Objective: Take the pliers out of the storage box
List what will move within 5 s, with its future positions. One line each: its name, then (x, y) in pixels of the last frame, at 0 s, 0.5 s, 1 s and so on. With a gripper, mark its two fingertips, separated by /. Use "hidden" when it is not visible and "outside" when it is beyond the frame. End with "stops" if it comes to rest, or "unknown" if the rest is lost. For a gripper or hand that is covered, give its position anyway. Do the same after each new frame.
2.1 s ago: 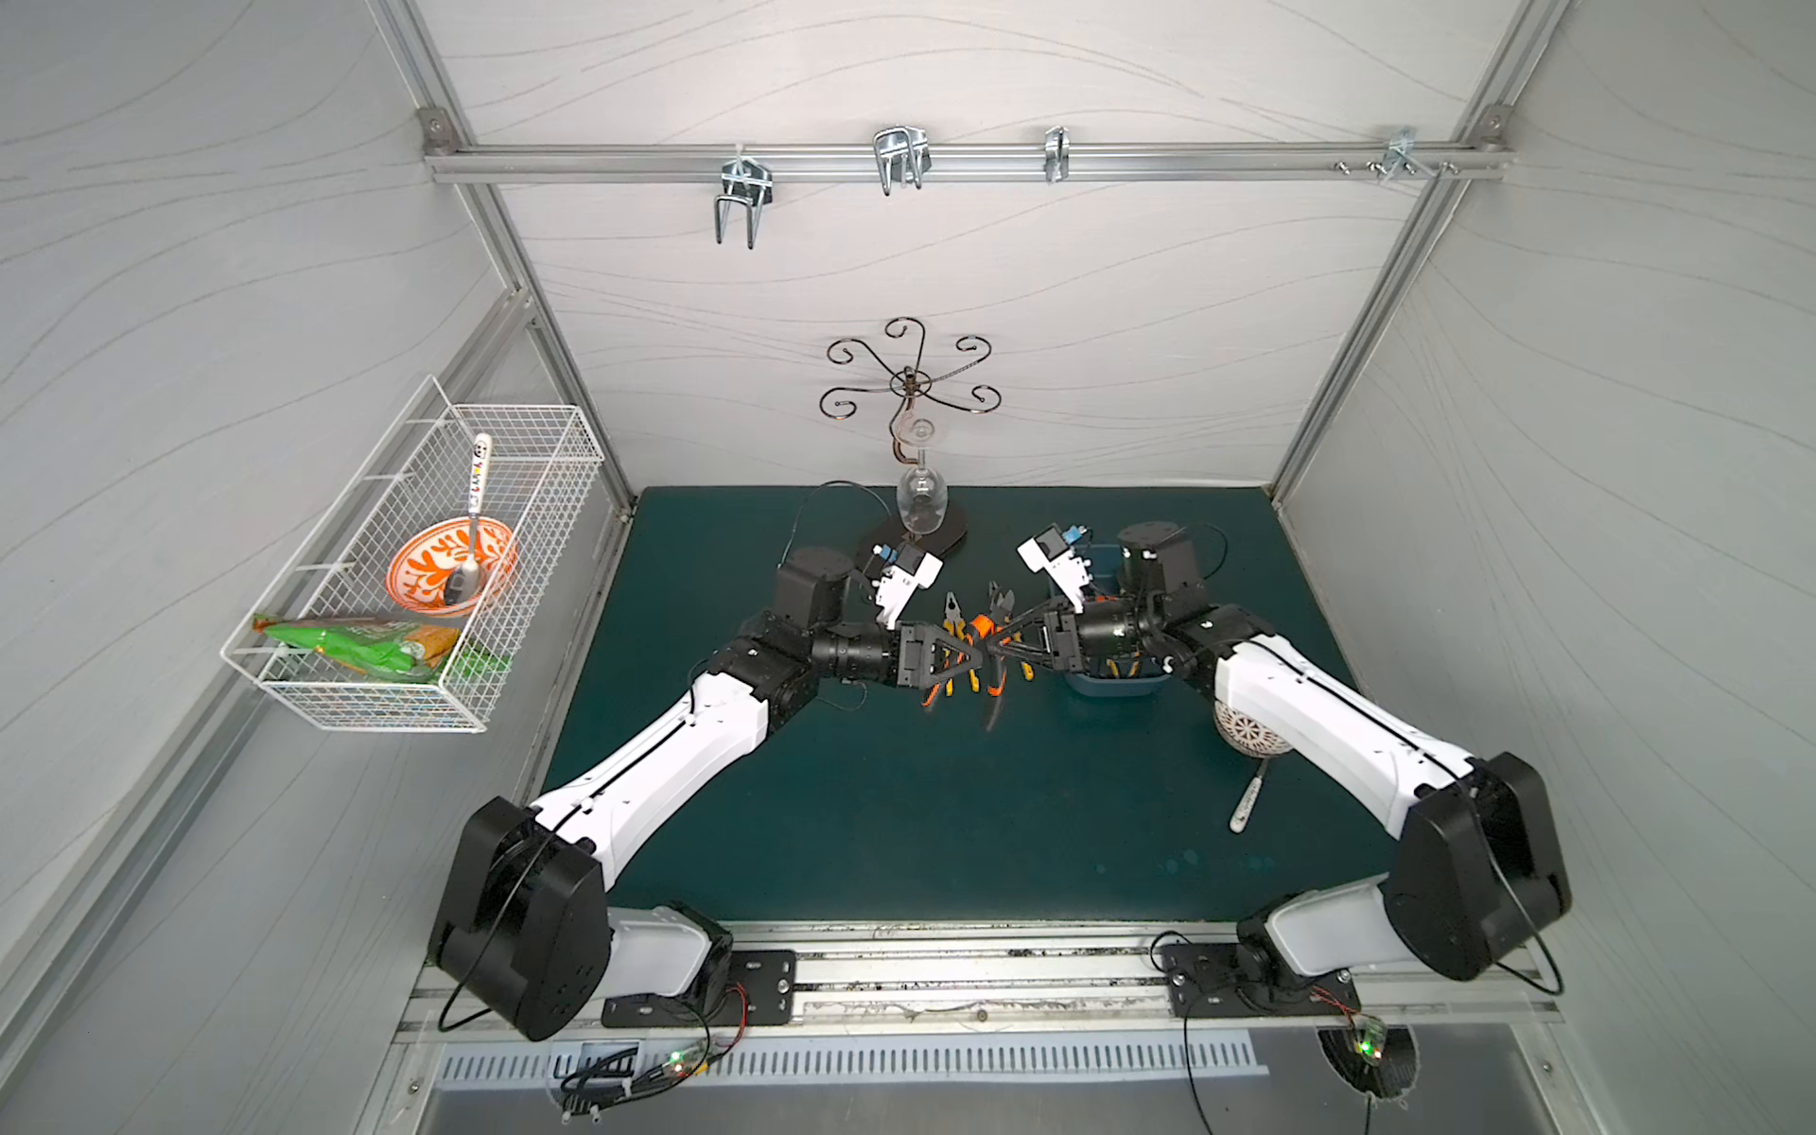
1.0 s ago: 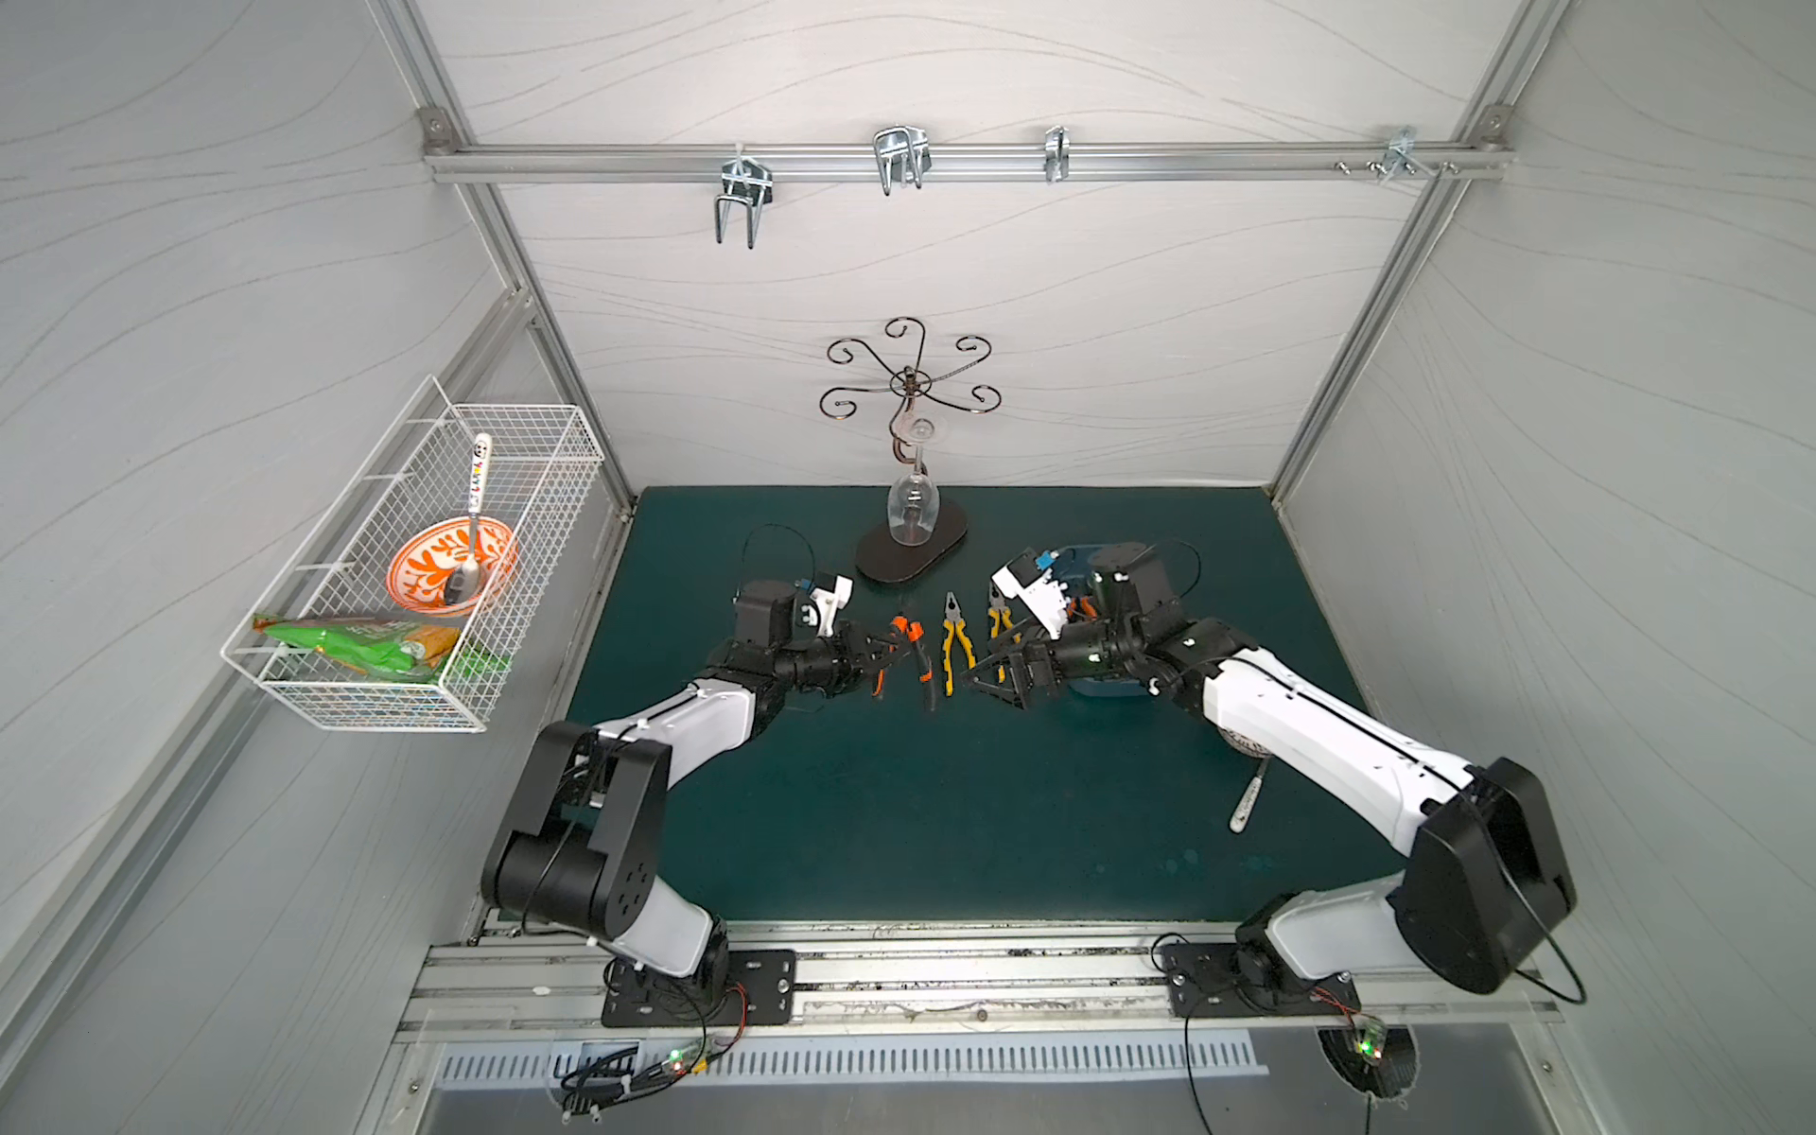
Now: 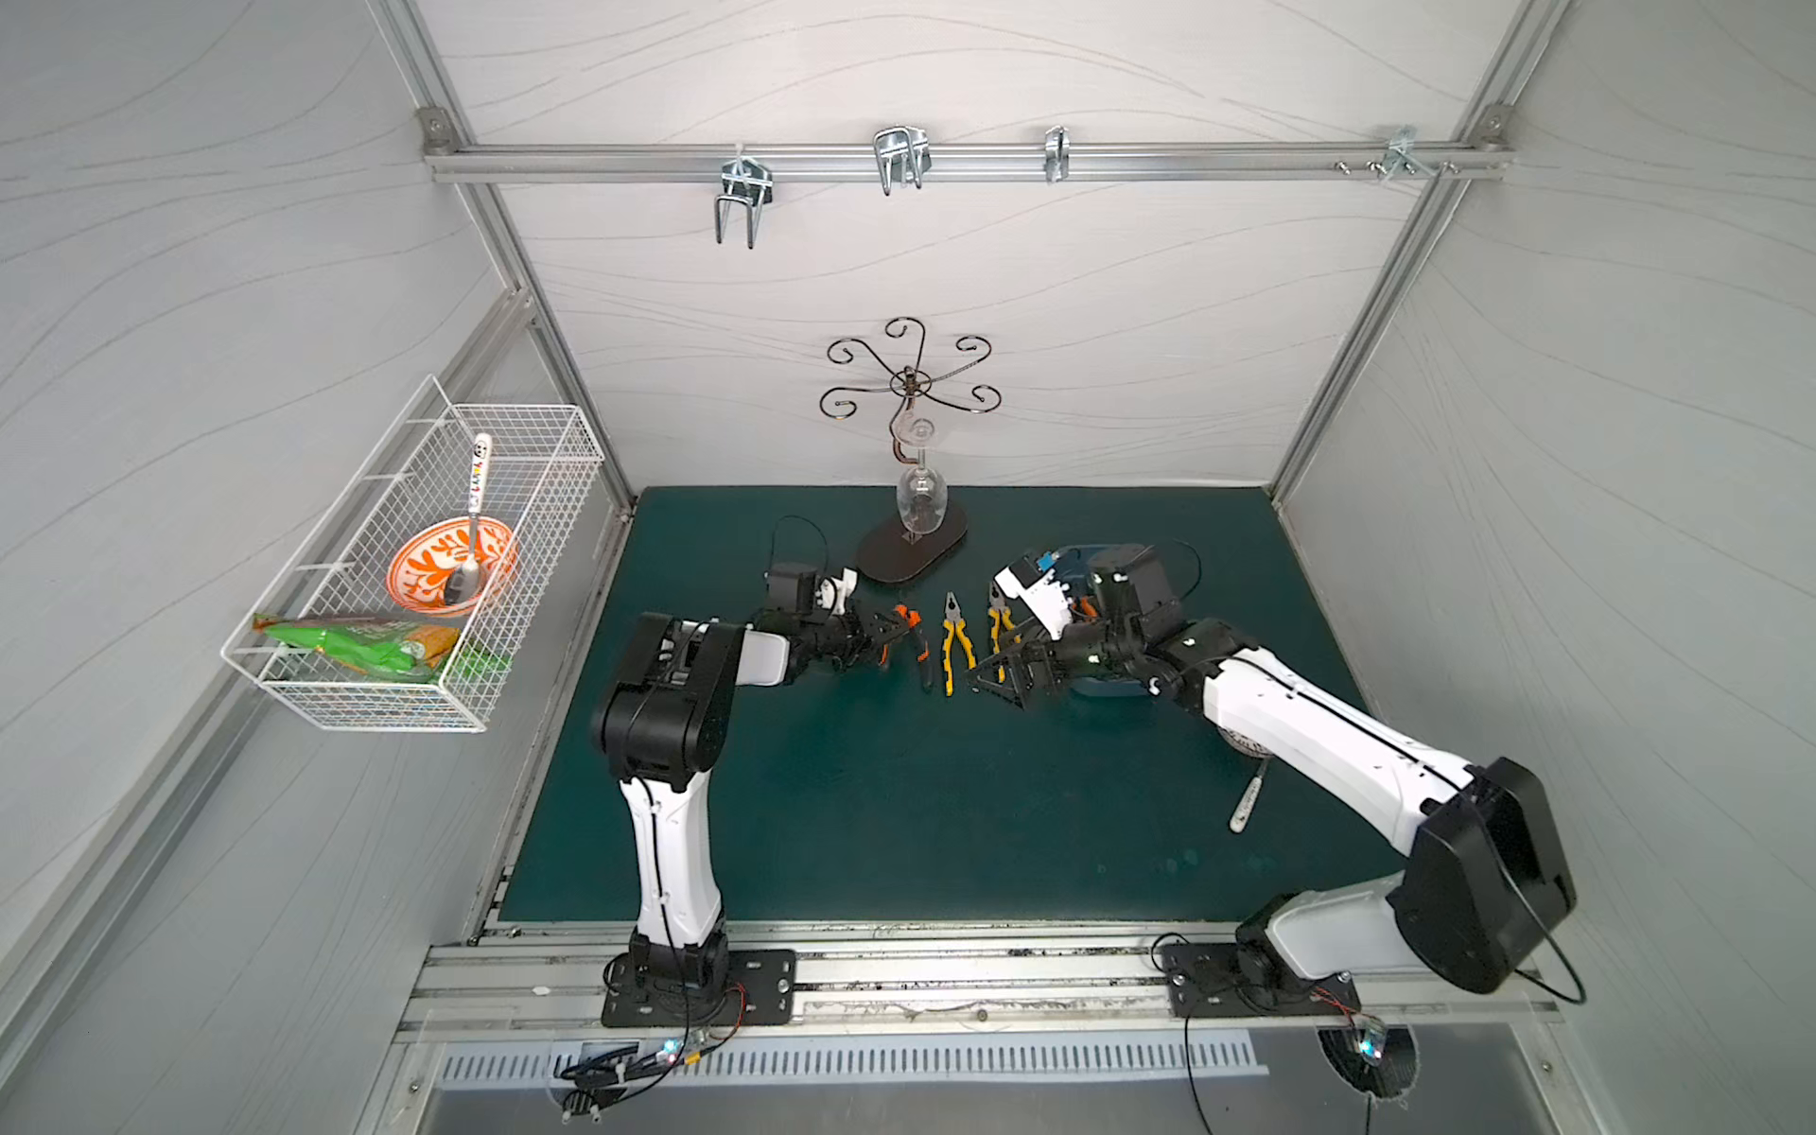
orange needle-nose pliers: (1084, 616) (1084, 616) (1084, 616) (1084, 616) (1084, 616) (1084, 616) (1089, 612) (1096, 606) (1085, 593) (1053, 582) (1039, 582)
left gripper: (891, 630)/(888, 641) (885, 624)/(880, 658) (914, 642)/(908, 670) (939, 664)/(934, 692) (948, 696)/(936, 727) (948, 698)/(936, 729) (954, 695)/(943, 727) (965, 691)/(953, 722) (994, 631)/(989, 659) (1013, 576)/(1010, 603) (1024, 565)/(1021, 582)
right gripper: (973, 670)/(996, 704) (973, 670)/(996, 704) (1032, 625)/(1045, 659) (1107, 587)/(1115, 619) (1102, 597)/(1117, 621) (1092, 604)/(1104, 620) (1101, 607)/(1108, 619) (1110, 607)/(1116, 619) (1103, 603)/(1106, 617) (1073, 599)/(1076, 613) (1061, 599)/(1064, 616)

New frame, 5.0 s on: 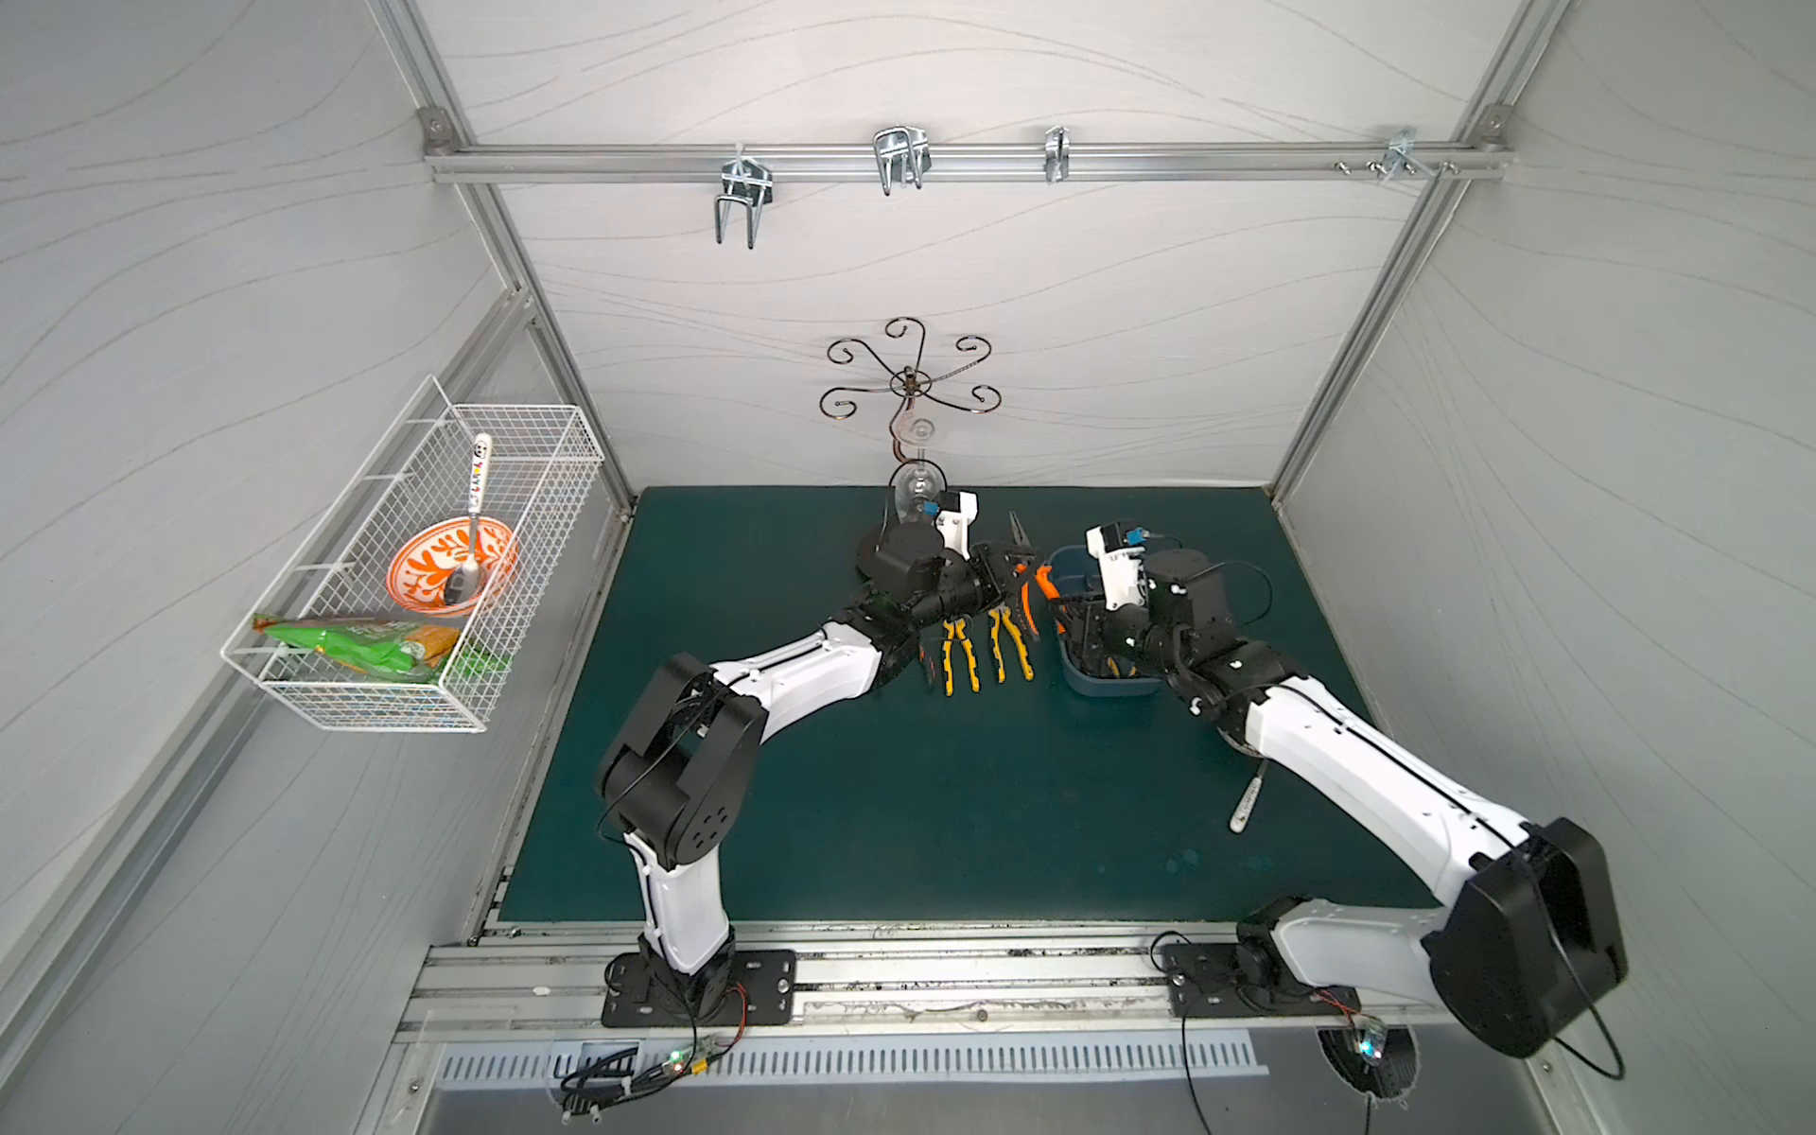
orange needle-nose pliers: (1039, 582) (1003, 607) (952, 638) (879, 671) (842, 665) (837, 655) (837, 641) stops
left gripper: (1024, 565)/(1021, 582) (990, 583)/(987, 599) (939, 612)/(936, 626) (863, 648)/(860, 662) (830, 637)/(824, 650) (827, 627)/(818, 637) (834, 610)/(823, 619) (848, 599)/(809, 621) (828, 604)/(809, 636) (931, 661)/(922, 692) (990, 715)/(962, 752)
right gripper: (1061, 599)/(1064, 616) (1041, 621)/(1050, 650) (1008, 656)/(1029, 692) (959, 704)/(997, 738) (945, 704)/(987, 738) (945, 707)/(987, 738) (945, 709)/(987, 741) (948, 698)/(987, 732) (1007, 636)/(1027, 672) (1084, 593)/(1090, 627) (1115, 599)/(1132, 624)

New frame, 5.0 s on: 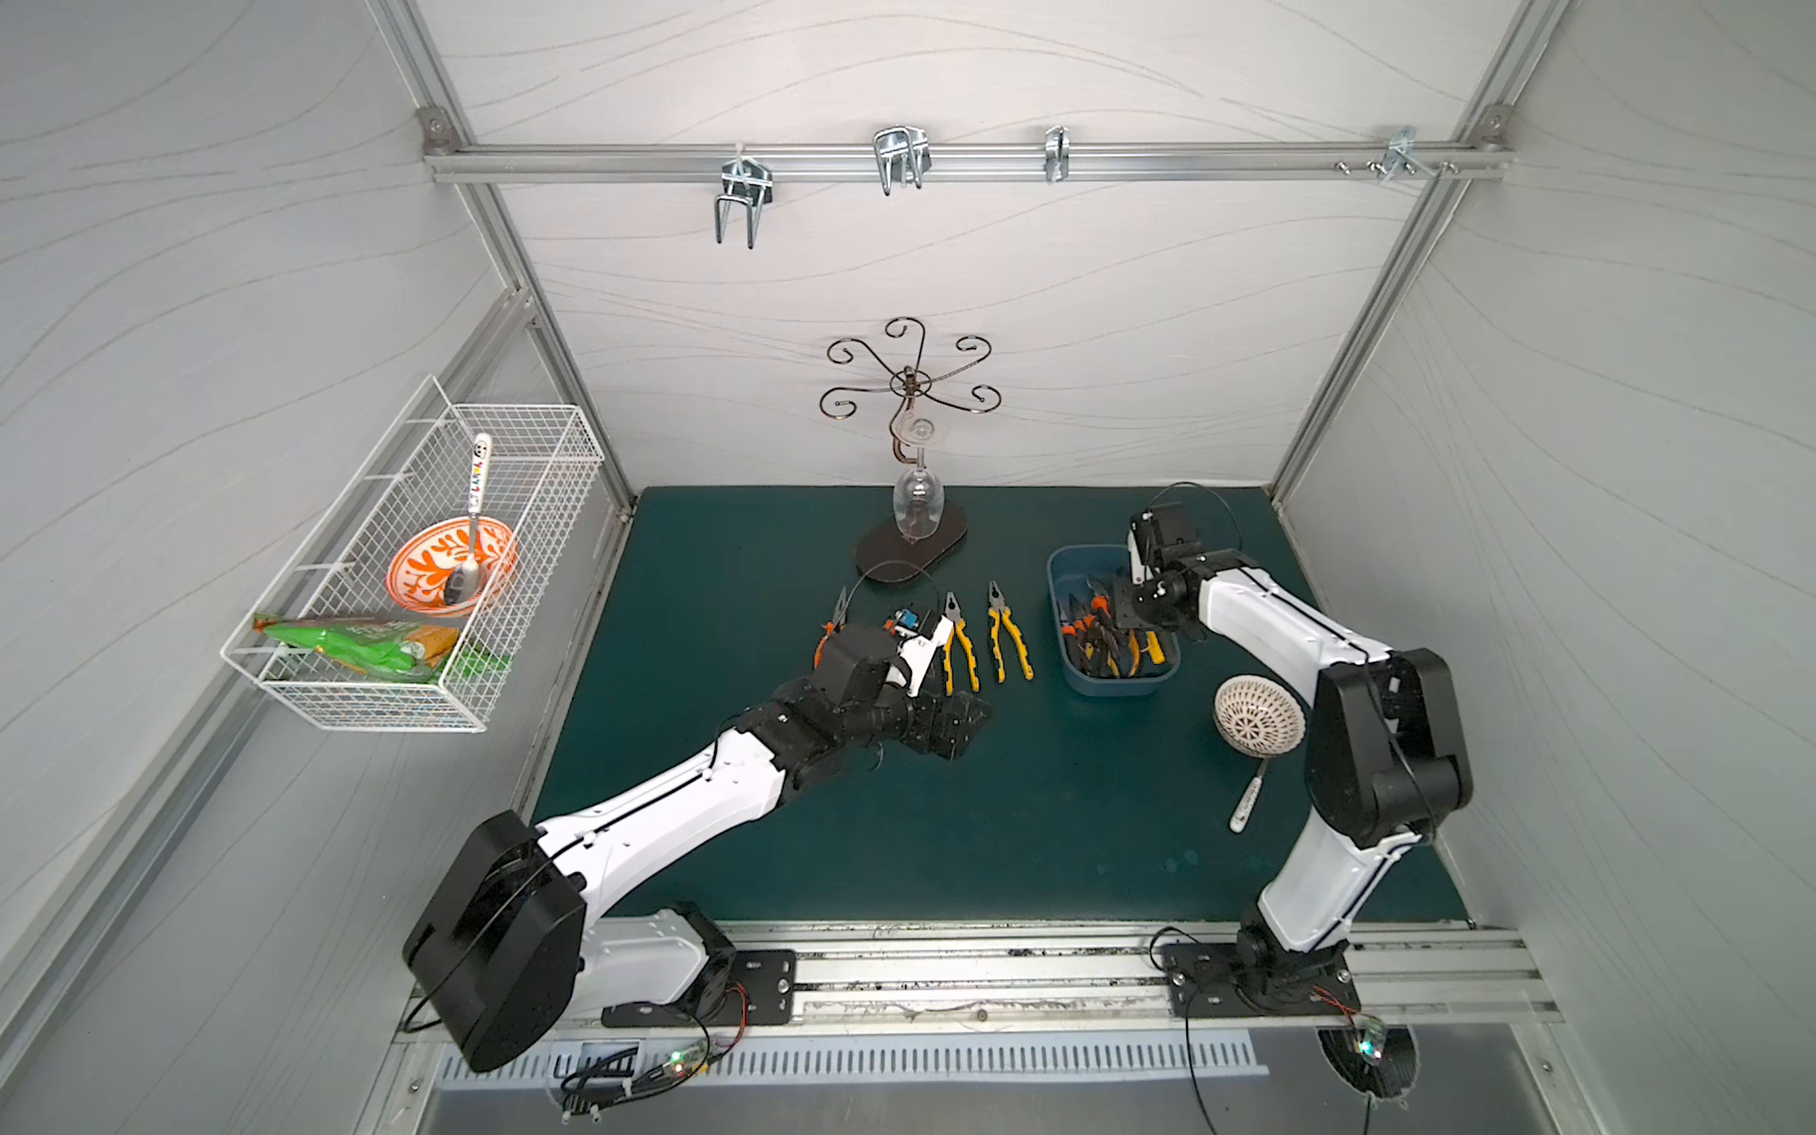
yellow-handled pliers: (1138, 638) (1138, 638) (1141, 638) (1138, 615) (1093, 574) (1029, 559) (1003, 566) (1009, 570) (988, 601) (919, 658) (826, 636)
left gripper: (990, 715)/(962, 752) (993, 718)/(962, 758) (990, 718)/(959, 755) (952, 673)/(939, 705) (956, 630)/(945, 659) (1000, 543)/(984, 573) (1003, 518)/(991, 542) (1005, 522)/(997, 538) (984, 552)/(977, 566) (917, 604)/(914, 618) (837, 585)/(832, 599)
right gripper: (1115, 599)/(1132, 624) (1118, 619)/(1141, 630) (1129, 624)/(1141, 633) (1128, 606)/(1136, 617) (1101, 584)/(1104, 598) (1046, 572)/(1049, 587) (1020, 577)/(1023, 591) (1020, 572)/(1025, 593) (1010, 595)/(1023, 628) (987, 658)/(1013, 695) (965, 670)/(999, 707)

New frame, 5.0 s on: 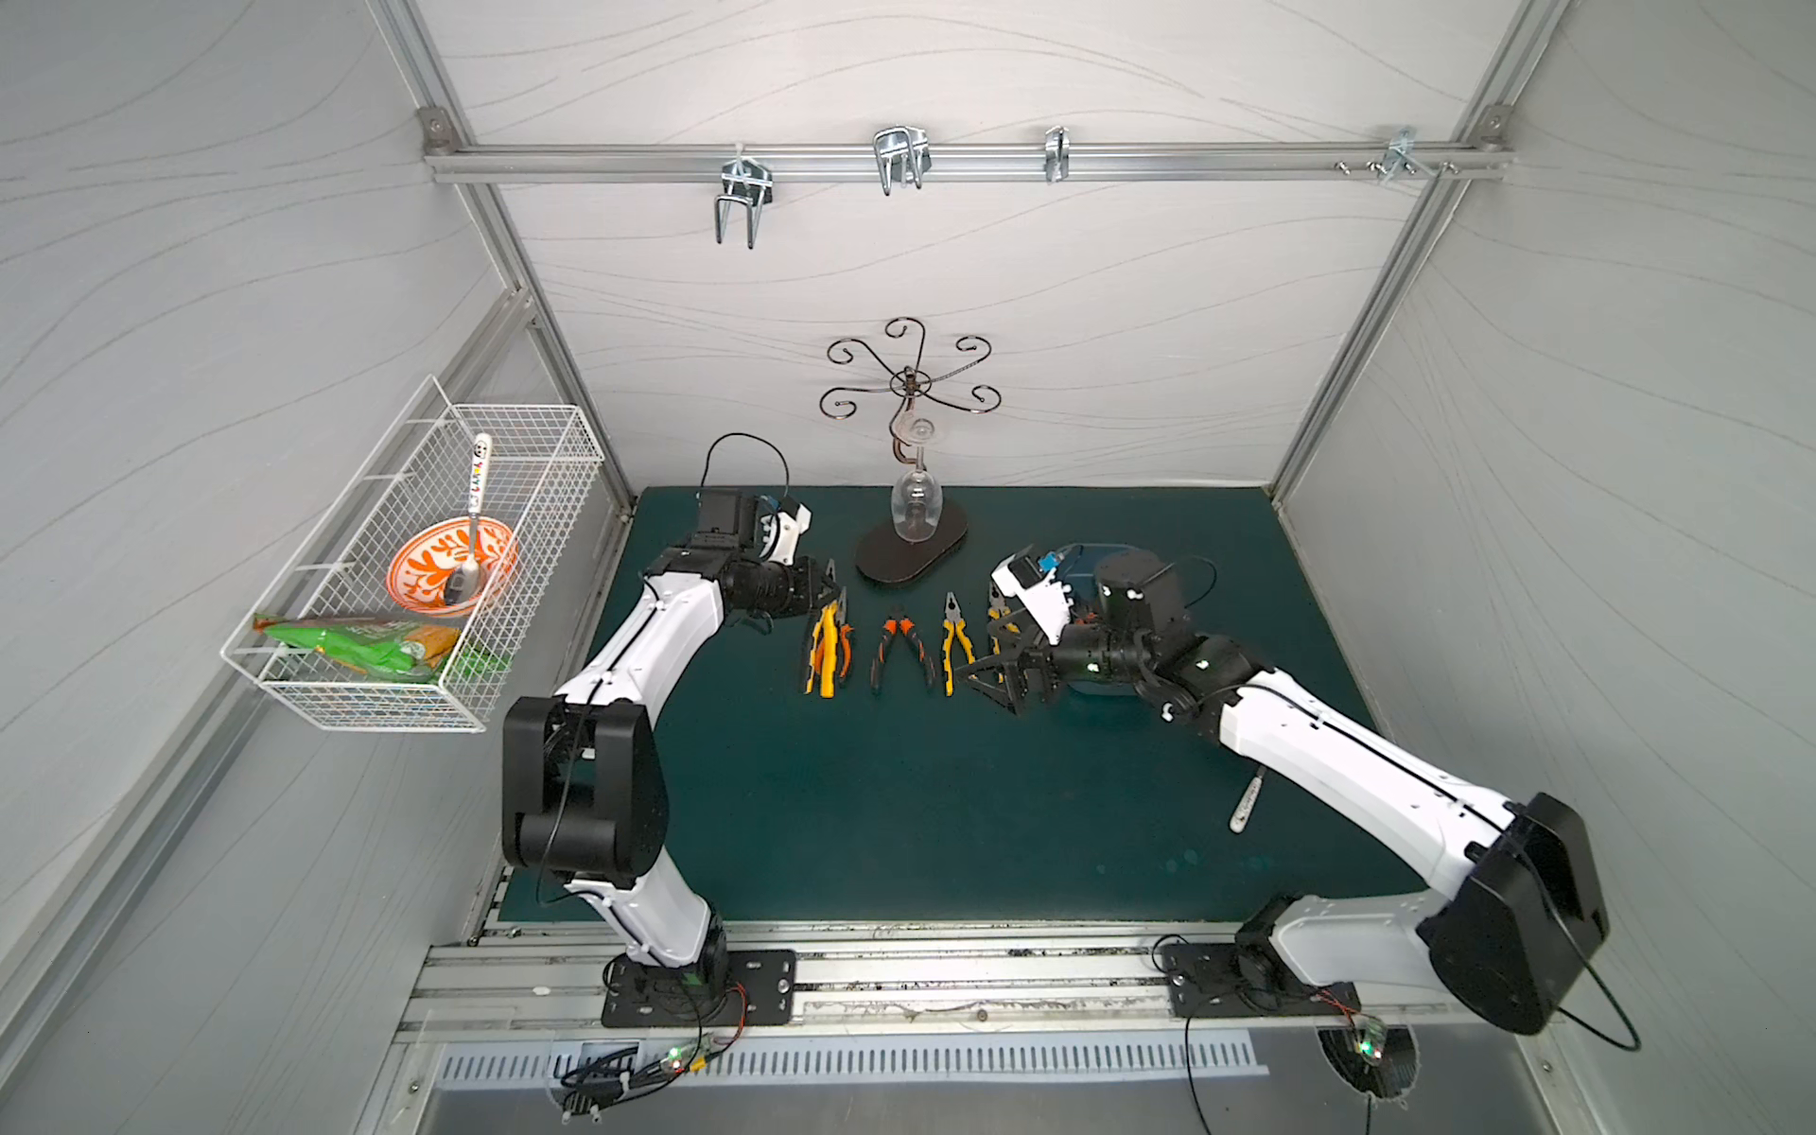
yellow-handled pliers: (826, 636) (774, 640) stops
left gripper: (837, 585)/(831, 599) (787, 592)/(775, 603) (783, 598)/(768, 607) (789, 594)/(762, 606) (795, 591)/(758, 612) (812, 589)/(796, 618) (890, 631)/(874, 663) (986, 690)/(962, 726) (994, 691)/(968, 730) (993, 690)/(968, 727) (1008, 618)/(997, 650)
right gripper: (965, 670)/(999, 707) (944, 683)/(987, 717) (926, 676)/(971, 711) (922, 671)/(968, 708) (938, 658)/(977, 694) (996, 627)/(1019, 660) (1102, 592)/(1114, 622) (1119, 600)/(1135, 624) (1121, 606)/(1133, 622) (1131, 610)/(1137, 624) (1112, 608)/(1116, 622)

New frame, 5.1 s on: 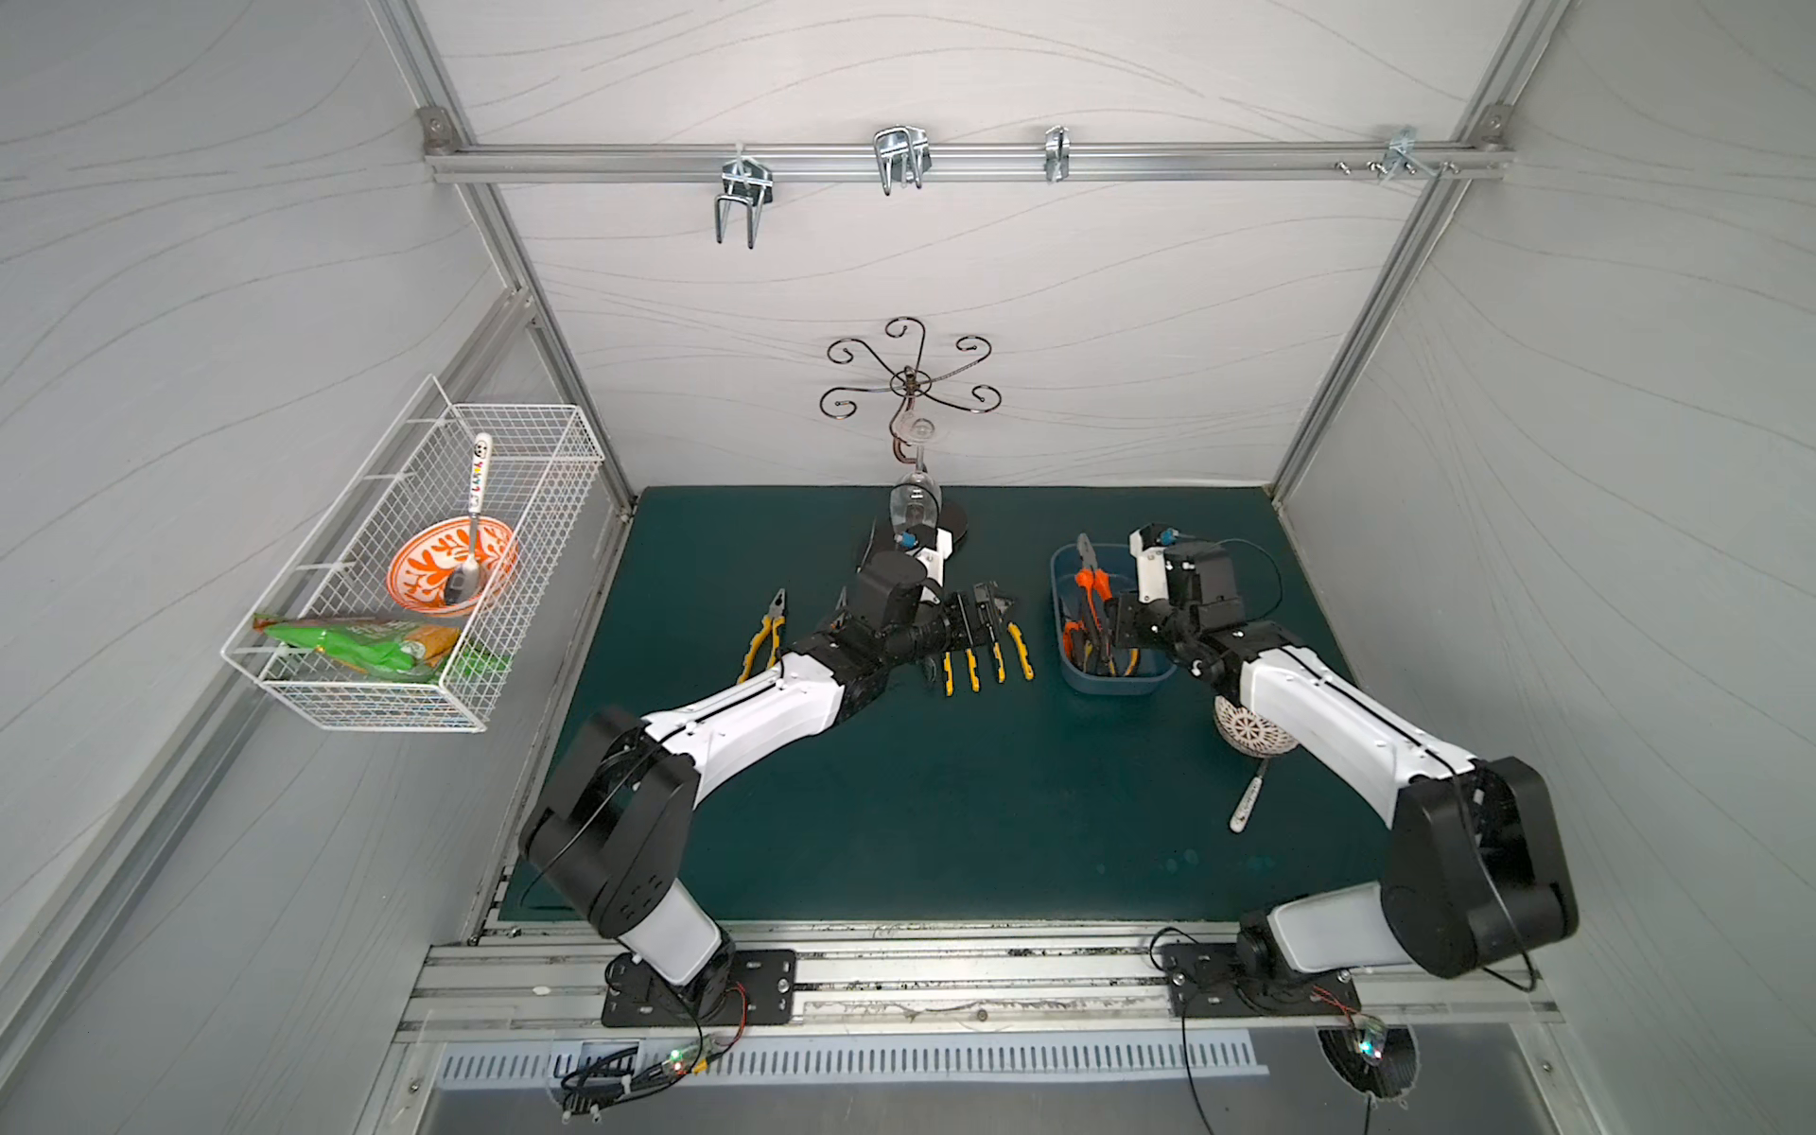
large orange combination pliers: (1098, 599) (1055, 597) (1044, 597) (1027, 617) (1004, 659) (1006, 724) (1025, 748) stops
left gripper: (1010, 607)/(1002, 638) (1027, 580)/(1019, 611) (1034, 575)/(1027, 597) (1020, 595)/(1014, 611) (996, 638)/(991, 652) (1003, 699)/(998, 713) (1020, 722)/(1015, 736) (1030, 715)/(1010, 740) (1022, 710)/(1002, 739) (1019, 714)/(996, 747) (1023, 719)/(994, 756)
right gripper: (1109, 607)/(1112, 621) (1069, 611)/(1072, 626) (1057, 609)/(1063, 627) (1045, 617)/(1057, 647) (1036, 656)/(1057, 697) (1053, 758)/(1091, 804) (1074, 792)/(1115, 840) (1082, 778)/(1117, 828) (1103, 703)/(1125, 748) (1100, 634)/(1116, 669) (1089, 619)/(1106, 641)

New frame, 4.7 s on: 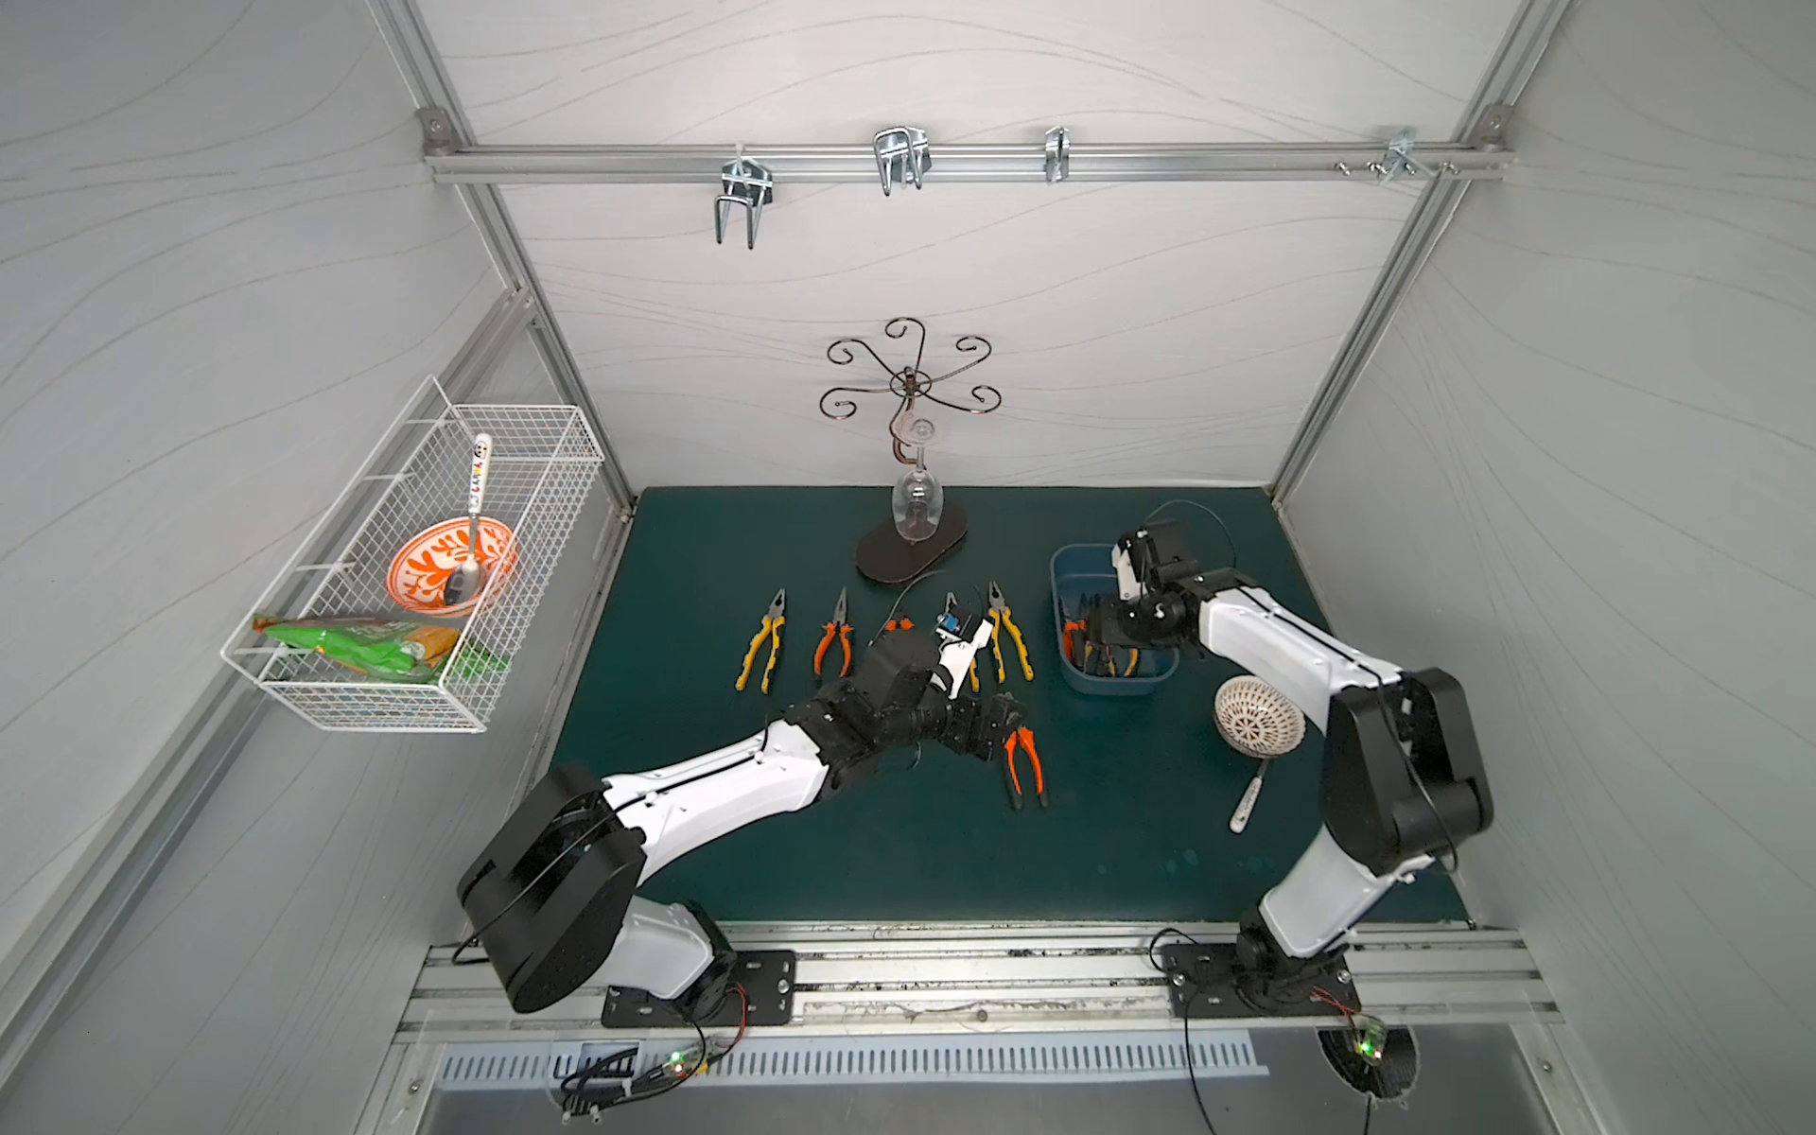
black and orange cutting pliers: (1101, 638) (1101, 638) (1108, 629) (1100, 591) (1053, 600) (1019, 613) (1020, 613) (1021, 613) (990, 667) (968, 746) (971, 757)
left gripper: (1021, 718)/(993, 755) (1024, 720)/(995, 757) (1004, 693)/(985, 726) (1001, 641)/(993, 672) (1010, 609)/(1002, 638) (1015, 593)/(1007, 619) (1014, 591)/(1007, 611) (1013, 590)/(1007, 604) (982, 644)/(976, 658) (959, 721)/(953, 735) (963, 731)/(955, 746)
right gripper: (1087, 613)/(1104, 641) (1092, 625)/(1108, 641) (1113, 625)/(1121, 639) (1118, 597)/(1121, 611) (1074, 605)/(1077, 619) (1041, 615)/(1044, 631) (1040, 614)/(1044, 633) (1039, 613)/(1044, 636) (1024, 684)/(1056, 724) (1013, 794)/(1058, 834) (1015, 787)/(1058, 827)

